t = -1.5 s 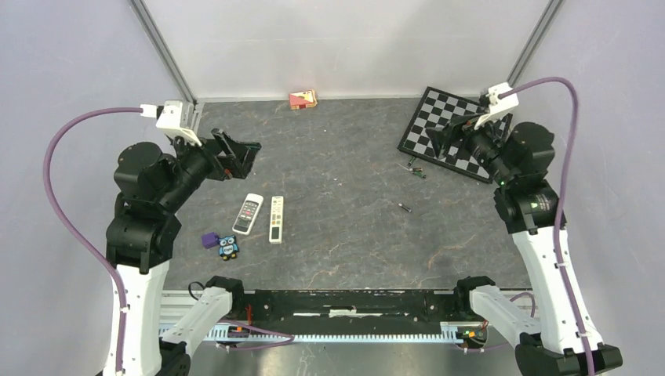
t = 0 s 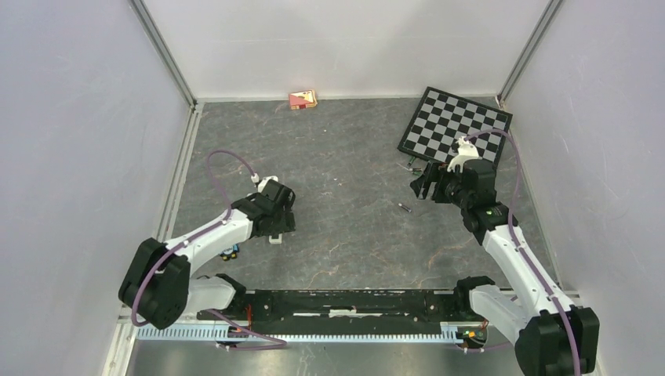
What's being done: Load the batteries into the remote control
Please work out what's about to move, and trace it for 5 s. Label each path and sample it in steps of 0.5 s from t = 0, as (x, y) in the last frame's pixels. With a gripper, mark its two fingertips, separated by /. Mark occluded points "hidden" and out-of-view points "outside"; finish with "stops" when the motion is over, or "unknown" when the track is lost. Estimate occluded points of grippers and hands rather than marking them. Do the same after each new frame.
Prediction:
slim white remote control: (276, 219) (306, 204) (335, 188) (361, 173) (361, 175) (361, 175) (358, 186) (358, 188) (354, 188) (355, 199) (356, 197)
white battery cover: hidden hidden hidden hidden hidden hidden (370, 178) (372, 180) (369, 182) (374, 197) (375, 195)
robot's left gripper: (267, 230)/(289, 226) (278, 226)/(289, 224) (337, 205)/(344, 205) (357, 188)/(359, 186) (357, 189)/(358, 187) (346, 184)/(358, 185) (340, 185)/(359, 195) (351, 193)/(356, 195) (346, 192)/(349, 194) (347, 204)/(348, 206) (346, 201)/(347, 204)
robot's right gripper: (412, 183)/(434, 184) (409, 186)/(429, 187) (374, 189)/(386, 187) (364, 175)/(364, 174) (361, 155)/(362, 156) (366, 155)/(368, 159) (366, 171)/(368, 179) (365, 167)/(372, 186) (380, 180)/(396, 179) (370, 196)/(377, 179) (364, 198)/(366, 188)

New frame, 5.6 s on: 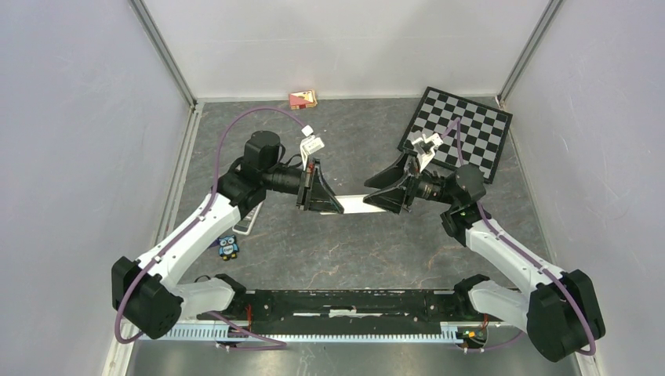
slim white remote control: (353, 205) (353, 200) (354, 197) (351, 191) (348, 186) (346, 188) (343, 188) (338, 188) (325, 190) (325, 195) (335, 204)
white battery cover: (373, 204) (372, 198) (373, 195) (376, 187) (375, 182) (372, 184) (367, 184) (366, 188) (369, 199) (373, 233) (374, 238)
robot's left gripper: (343, 207)/(344, 210) (345, 203)/(346, 206) (345, 200)/(346, 203) (343, 195)/(344, 197) (339, 190)/(341, 192) (338, 194)/(340, 195) (333, 192)/(335, 192) (331, 192)/(333, 192) (319, 194)/(323, 194) (315, 197)/(319, 197) (323, 205)/(327, 207)
robot's right gripper: (364, 197)/(365, 182) (363, 197)/(364, 185) (366, 194)/(366, 189) (368, 187)/(370, 176) (366, 180)/(368, 177) (365, 182)/(371, 179) (367, 184)/(373, 181) (370, 183)/(370, 182) (374, 193)/(374, 193) (378, 233)/(380, 233) (364, 211)/(377, 197)

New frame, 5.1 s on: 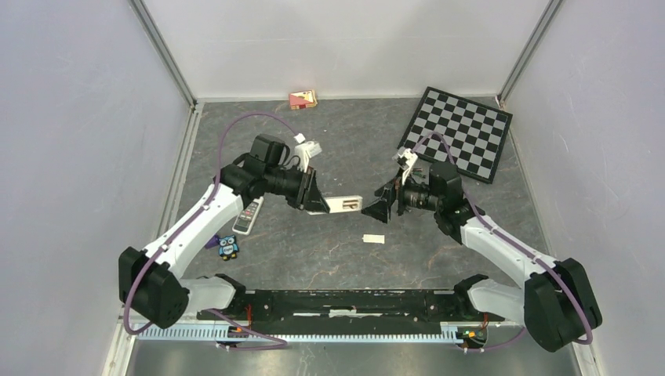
slim white remote control: (336, 205) (339, 215) (335, 218) (333, 206) (334, 185) (336, 163) (332, 163) (325, 168) (324, 176) (321, 195) (321, 197)
robot's left gripper: (326, 208)/(329, 209) (327, 217)/(328, 221) (323, 220)/(324, 224) (323, 214)/(325, 219) (322, 194)/(332, 216) (327, 163)/(336, 171) (331, 158)/(334, 159) (333, 159)/(334, 158) (326, 163)/(329, 163) (329, 190)/(331, 192) (330, 191)/(332, 193)
robot's right gripper: (362, 210)/(373, 194) (351, 225)/(348, 205) (344, 217)/(343, 213) (341, 223)/(337, 213) (339, 212)/(337, 209) (339, 180)/(338, 178) (330, 181)/(330, 180) (326, 179)/(326, 179) (349, 179)/(361, 174) (388, 204)/(403, 198) (398, 207)/(408, 202)

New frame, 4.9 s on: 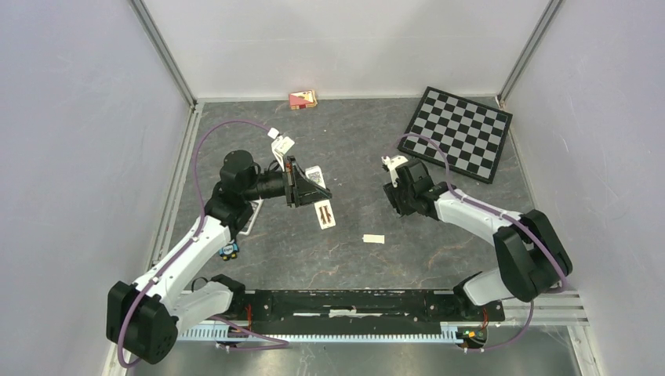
slim white remote control: (321, 197) (321, 196) (322, 189) (326, 182) (330, 179) (330, 177) (330, 176) stops
small dark battery: hidden hidden hidden (381, 193) (348, 185) (338, 189) (339, 189) (339, 190) (339, 190) stops
robot's left gripper: (330, 191)/(331, 194) (330, 190)/(332, 193) (330, 182)/(332, 185) (331, 176)/(334, 176) (336, 171)/(338, 170) (339, 170)/(340, 169) (340, 169)/(341, 168) stops
robot's right gripper: (397, 208)/(408, 202) (404, 208)/(409, 206) (402, 204)/(402, 204) (380, 191)/(380, 191) (346, 185)/(346, 185) (337, 187)/(337, 187) (337, 187)/(337, 187) (338, 190)/(339, 188) (338, 187)/(338, 187) (340, 186)/(342, 183) (339, 190)/(345, 184)

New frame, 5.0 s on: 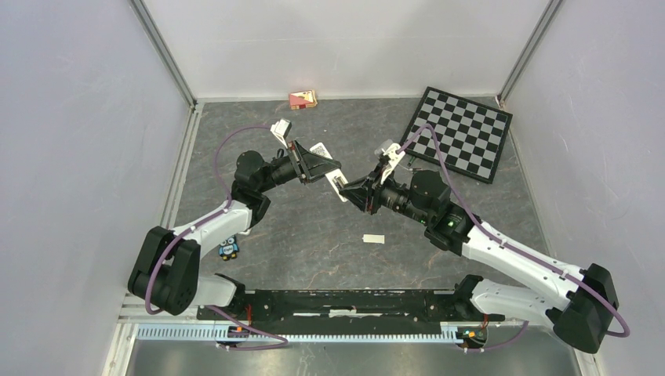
slim white remote control: (331, 172) (333, 159) (332, 153) (331, 153) (331, 155) (330, 156) (329, 157) (329, 158) (329, 160) (329, 160) (328, 173)
small dark battery: (340, 186) (343, 171) (342, 166) hidden hidden hidden hidden hidden (340, 176) (340, 176) (335, 188)
robot's left gripper: (340, 165)/(341, 163) (341, 151)/(342, 150) (340, 146)/(341, 146) (340, 144)/(340, 144) (340, 146)/(340, 146) (340, 148)/(340, 148) (339, 149)/(339, 148) (339, 149)/(339, 149) (340, 151)/(340, 151) (339, 152)/(339, 151) (335, 166)/(337, 165)
robot's right gripper: (341, 189)/(344, 185) (338, 175)/(358, 172) (340, 172)/(353, 179) (334, 163)/(343, 173) (332, 161)/(340, 172) (329, 162)/(335, 171) (330, 164)/(332, 168) (340, 161)/(346, 168) (337, 166)/(341, 166) (336, 168)/(339, 167) (358, 150)/(377, 144)

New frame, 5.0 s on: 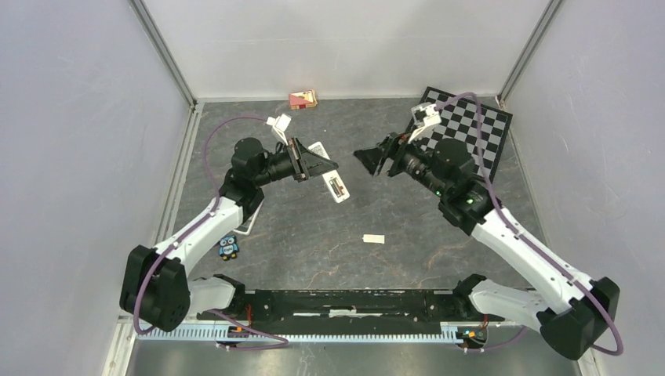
slim white remote control: (328, 172) (319, 184) (318, 186) (319, 186) (319, 185) (321, 186) (324, 187) (327, 187) stops
small dark battery: (336, 188) (325, 199) (323, 201) (324, 201) (324, 201) (326, 201) (329, 201) (333, 201) (335, 200) stops
small dark battery: hidden hidden hidden hidden hidden hidden (371, 182) (354, 190) (344, 196) stops
robot's left gripper: (335, 165)/(337, 165) (325, 177)/(328, 177) (324, 179)/(327, 179) (325, 179)/(328, 180) (326, 179)/(328, 179) (323, 179)/(326, 178) (328, 182)/(331, 181) (333, 183)/(335, 181) stops
robot's right gripper: (357, 150)/(376, 144) (404, 166)/(422, 166) (405, 161)/(417, 162) (409, 160)/(415, 161) (414, 159)/(414, 159) (390, 164)/(390, 164) (367, 179)/(367, 179) (346, 188)/(346, 188) (342, 194)/(342, 194) stops

